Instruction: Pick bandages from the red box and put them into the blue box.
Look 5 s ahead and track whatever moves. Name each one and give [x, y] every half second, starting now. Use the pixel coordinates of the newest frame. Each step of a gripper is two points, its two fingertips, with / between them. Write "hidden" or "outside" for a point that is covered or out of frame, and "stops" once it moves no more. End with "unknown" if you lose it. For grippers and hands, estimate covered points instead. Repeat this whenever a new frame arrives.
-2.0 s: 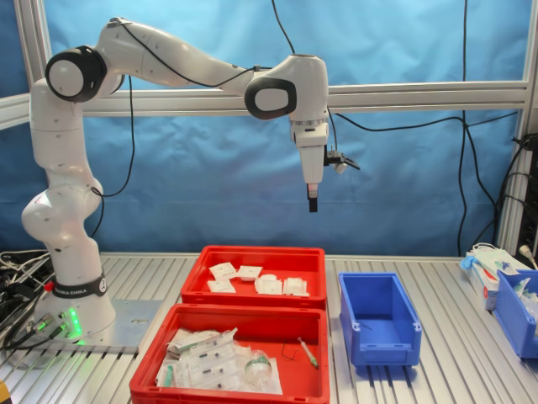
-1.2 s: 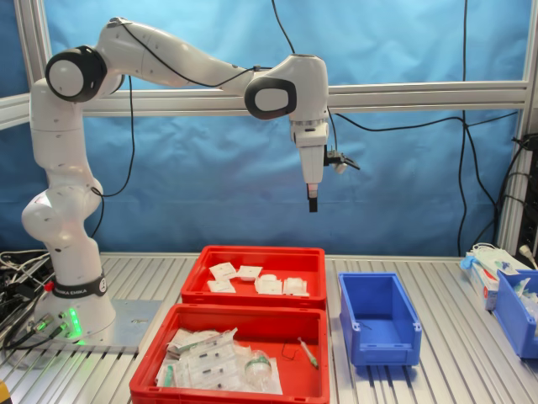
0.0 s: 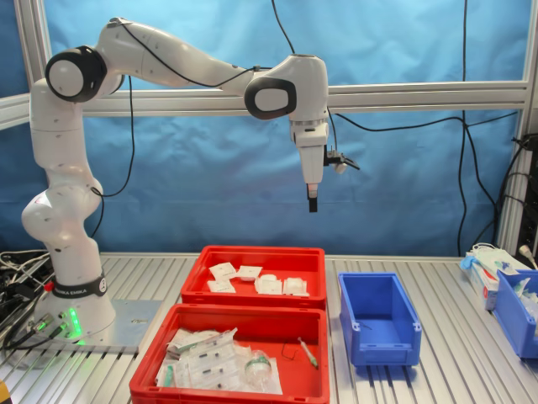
gripper: [314, 205]/[312, 194] [314, 204]/[312, 194] [309, 214]/[305, 203] [293, 231]/[289, 219] [286, 240]/[282, 228] [288, 247]/[283, 234] [295, 255]/[289, 242] [301, 264]/[295, 250] [300, 273]/[293, 259] [299, 282]/[292, 268] [302, 290]/[295, 275]

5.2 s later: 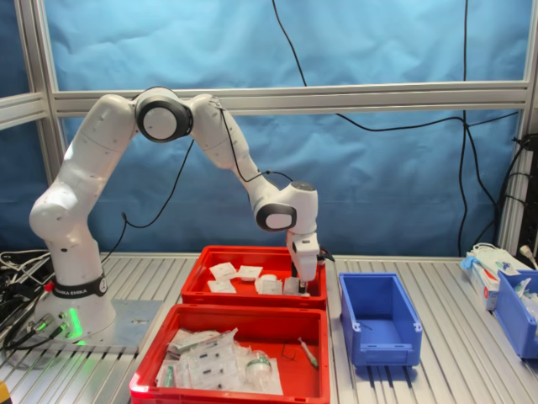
white bandage packet: [295, 286] [295, 286] [295, 286] [295, 285] [302, 269] [311, 249] [330, 235] [363, 232] [373, 255] [379, 287] [380, 315]
gripper: [303, 290]/[296, 275] [303, 286]/[297, 274] [301, 282]/[298, 276] [301, 279]/[300, 278] [295, 273]/[295, 272] [309, 245]/[308, 244] [333, 226]/[333, 224] [368, 222]/[367, 221] [379, 246]/[379, 245] [382, 251]/[381, 250] [385, 251]/[382, 246]

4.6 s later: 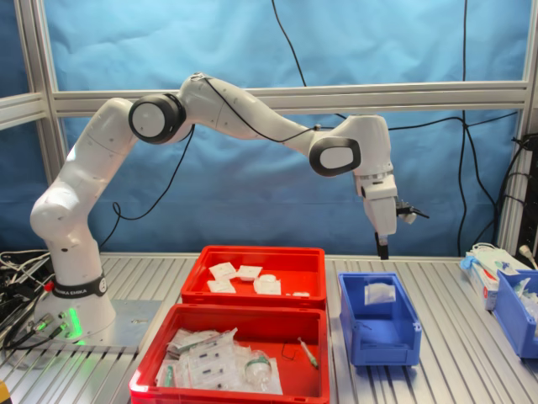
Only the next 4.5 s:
white bandage packet: [380, 294] [380, 321] [380, 332] stops
gripper: [383, 251]/[382, 249] [386, 251]/[382, 245] [387, 253]/[381, 243] [388, 246]/[382, 236] [366, 222]/[362, 213] [325, 179]/[326, 169] [312, 158]/[312, 149] [318, 170]/[318, 161] [317, 191]/[315, 182] [317, 198]/[314, 189]

